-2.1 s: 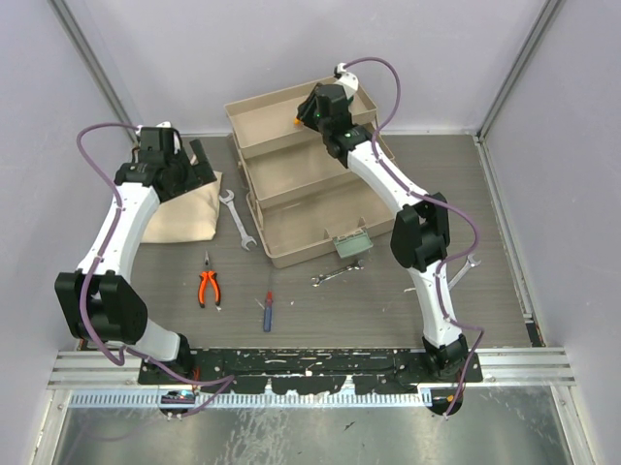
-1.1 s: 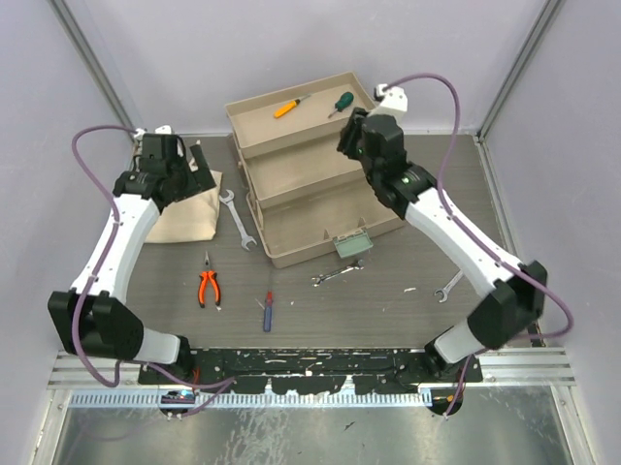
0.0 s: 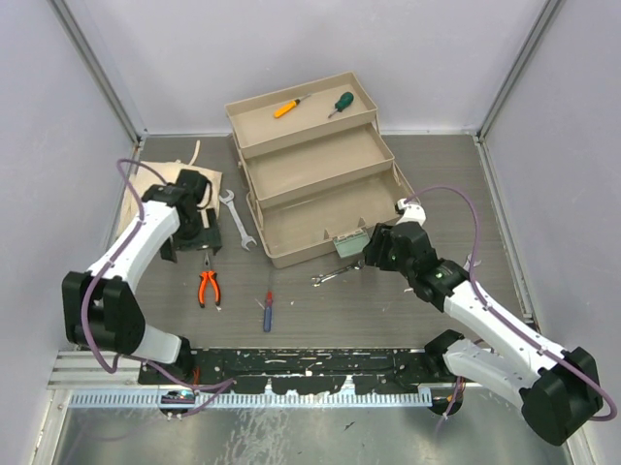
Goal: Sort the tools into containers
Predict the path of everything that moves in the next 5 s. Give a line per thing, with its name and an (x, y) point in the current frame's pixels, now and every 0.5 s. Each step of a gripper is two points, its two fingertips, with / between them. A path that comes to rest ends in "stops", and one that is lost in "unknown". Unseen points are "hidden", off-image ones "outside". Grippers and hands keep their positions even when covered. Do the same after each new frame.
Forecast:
blue-handled screwdriver: (269, 305) (269, 305) (269, 305) (269, 305) (272, 305) (262, 300) (245, 280) (258, 211) (277, 143) (279, 114) hidden
robot's left gripper: (177, 260)/(212, 253) (184, 277)/(219, 272) (222, 283)/(255, 281) (255, 304)/(277, 307) (266, 305)/(279, 306) (259, 311)/(264, 311) (241, 277)/(246, 277) (254, 214)/(259, 215) (274, 143)/(279, 145) (279, 107)/(283, 110) (275, 120)/(278, 124)
robot's right gripper: (364, 250)/(382, 252) (359, 255)/(377, 257) (359, 261)/(377, 262) (361, 266)/(379, 268) (363, 265)/(381, 267) (375, 253)/(393, 257) (375, 254)/(393, 257) (376, 253)/(394, 257) (378, 256)/(396, 261) (379, 264)/(398, 269) (381, 268)/(400, 273)

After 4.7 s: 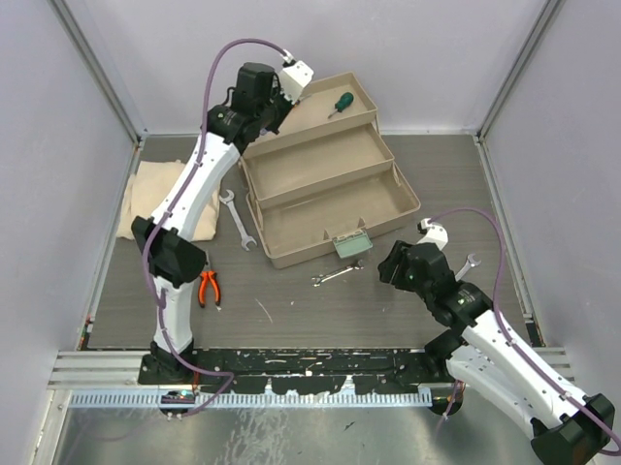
blue-handled screwdriver: (281, 113) hidden hidden hidden (270, 123) stops
robot's left gripper: (278, 110)/(282, 113) (272, 121)/(277, 127) (269, 116)/(280, 129) (256, 87)/(278, 100) (223, 133)/(249, 140) (170, 192)/(199, 188) (166, 257)/(195, 246) (170, 277)/(204, 262) (182, 286)/(213, 271) (196, 285)/(219, 275) (202, 285)/(218, 278)
robot's right gripper: (380, 266)/(399, 271) (381, 269)/(400, 273) (382, 269)/(401, 273) (385, 264)/(404, 269) (383, 262)/(403, 267) (383, 243)/(411, 250) (380, 239)/(410, 246) (375, 246)/(404, 252) (370, 249)/(399, 255) stops

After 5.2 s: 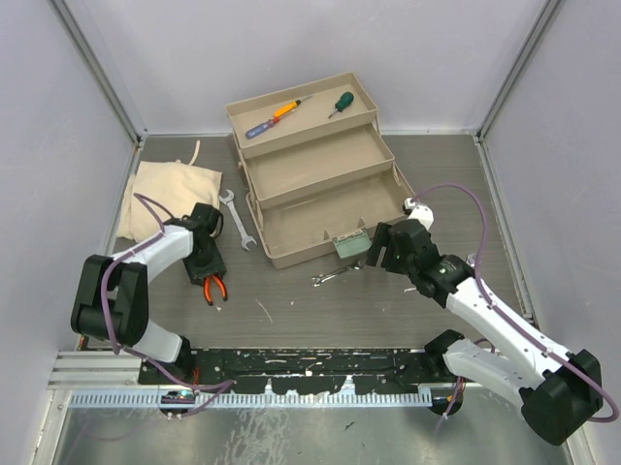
orange-handled pliers: (212, 278) (206, 271) (206, 288) (206, 289) (206, 289) (206, 288) (213, 279) (222, 262) (245, 253) (265, 193) (285, 174)
robot's left gripper: (204, 283)/(218, 278) (195, 269)/(208, 263) (197, 252)/(199, 251) (189, 274)/(208, 264) (182, 281)/(198, 271) (189, 279)/(201, 271) (200, 274)/(203, 271) (213, 242)/(216, 240) (244, 228)/(247, 228) (275, 166)/(278, 168) (303, 151)/(306, 154)

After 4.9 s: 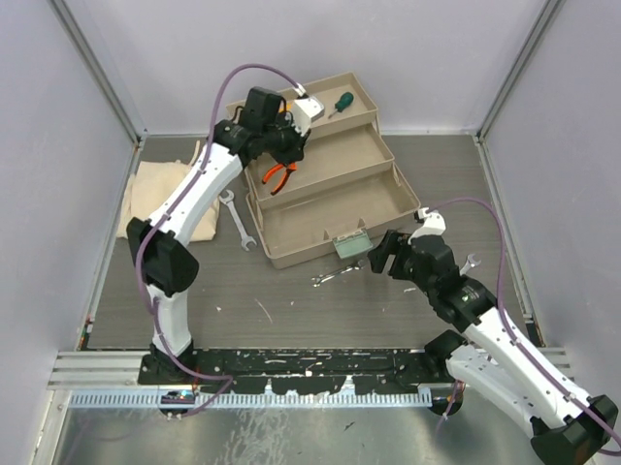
orange-handled pliers: (284, 173) (290, 176) (296, 180) stops
large silver wrench: (238, 220) (238, 220) (238, 220) (238, 220) (238, 220) (238, 220) (238, 220) (238, 220) (237, 220) (237, 224) (244, 258)
robot's left gripper: (300, 153)/(302, 155) (308, 164)/(310, 167) (306, 163)/(313, 175) (305, 140)/(317, 155) (241, 135)/(264, 140) (192, 201)/(210, 191) (216, 217)/(230, 209) (223, 211)/(237, 204) (228, 219)/(241, 213) (231, 222)/(236, 219) (240, 258)/(244, 255)
robot's right gripper: (370, 253)/(396, 256) (371, 258)/(398, 260) (375, 260)/(402, 263) (380, 261)/(408, 265) (379, 260)/(407, 267) (378, 259)/(405, 266) (378, 260)/(405, 268) stops

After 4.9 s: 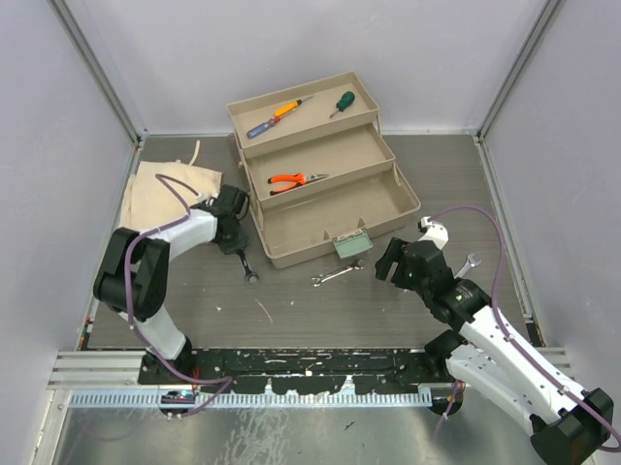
large silver wrench: (242, 253) (256, 292) (256, 293) (256, 293) (256, 293) (257, 291) (258, 289) (257, 288) (257, 288) (253, 290) (252, 292)
robot's left gripper: (237, 251)/(241, 248) (243, 283)/(255, 277) (233, 264)/(251, 257) (235, 260)/(253, 252) (239, 260)/(253, 254) (238, 260)/(250, 253) (239, 259)/(251, 251) (239, 259)/(251, 251) (240, 259)/(251, 251) (240, 259)/(251, 250) (236, 262)/(247, 253)
robot's right gripper: (377, 264)/(404, 271) (377, 265)/(405, 270) (376, 265)/(404, 270) (376, 264)/(405, 270) (377, 265)/(405, 270) (362, 269)/(388, 270) (295, 311)/(319, 298) (267, 323)/(287, 311) (259, 318)/(273, 310) (257, 306)/(261, 305) (259, 303)/(262, 302)

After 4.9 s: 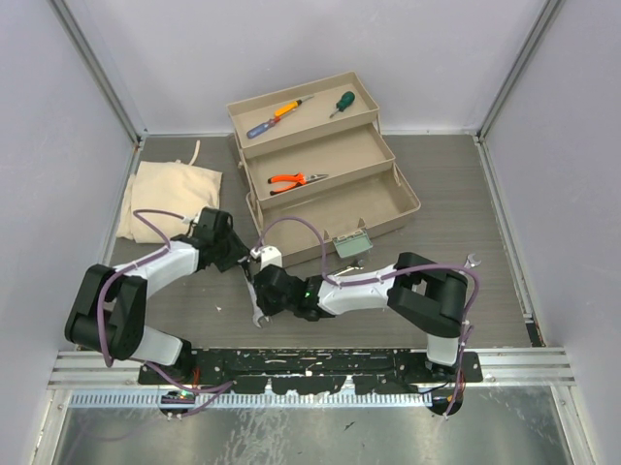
large silver wrench: (252, 292) (253, 292) (255, 292) (254, 292) (255, 292) (257, 292) (261, 291) (272, 285) (288, 278) stops
robot's left gripper: (237, 262)/(248, 253) (237, 263)/(247, 254) (237, 263)/(246, 253) (238, 261)/(246, 251) (235, 260)/(243, 250) (217, 246)/(234, 229) (198, 237)/(218, 220) (206, 238)/(227, 224) (228, 220)/(252, 228) (262, 250)/(273, 278) (287, 264)/(294, 291)
robot's right gripper: (259, 303)/(261, 302) (259, 309)/(273, 302) (261, 315)/(275, 309) (257, 316)/(267, 312) (255, 313)/(260, 311) (261, 312)/(265, 310) (272, 311)/(275, 309) (279, 288)/(283, 287) (297, 274)/(300, 273) (302, 277)/(305, 276) (303, 272)/(307, 272)

